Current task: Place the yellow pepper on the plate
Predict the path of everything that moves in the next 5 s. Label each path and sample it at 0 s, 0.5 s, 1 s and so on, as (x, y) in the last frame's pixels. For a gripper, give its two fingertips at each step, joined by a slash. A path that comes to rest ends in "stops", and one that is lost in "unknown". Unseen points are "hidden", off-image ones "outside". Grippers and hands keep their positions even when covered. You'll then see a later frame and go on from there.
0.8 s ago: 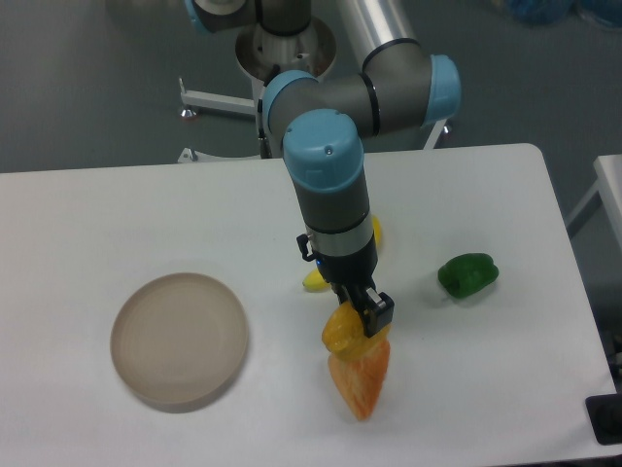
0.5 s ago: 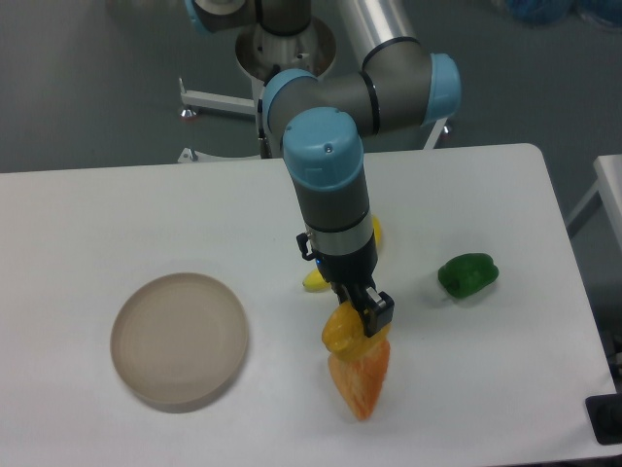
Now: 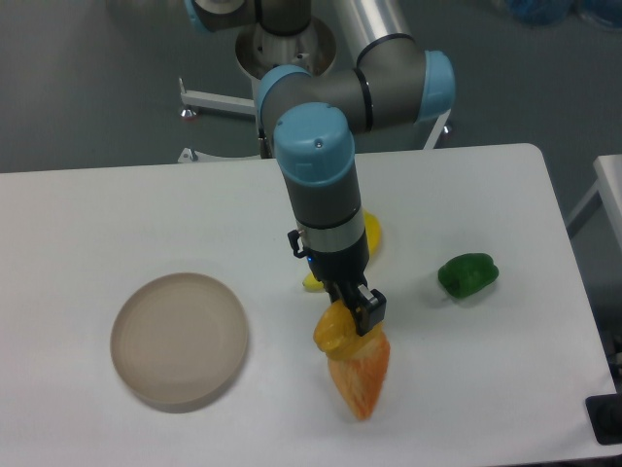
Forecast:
yellow pepper: (344, 330) (308, 330) (234, 321) (177, 314) (177, 316) (176, 318) (177, 326) (177, 334) stops
gripper: (362, 327)/(346, 310) (326, 325)/(307, 311) (212, 312)/(190, 304) (191, 306)/(168, 301) (191, 309)/(169, 303) (190, 310)/(168, 305) (190, 318)/(169, 313) (191, 329)/(170, 322) (188, 329)/(168, 321) (199, 331)/(153, 313) (232, 328)/(179, 314)

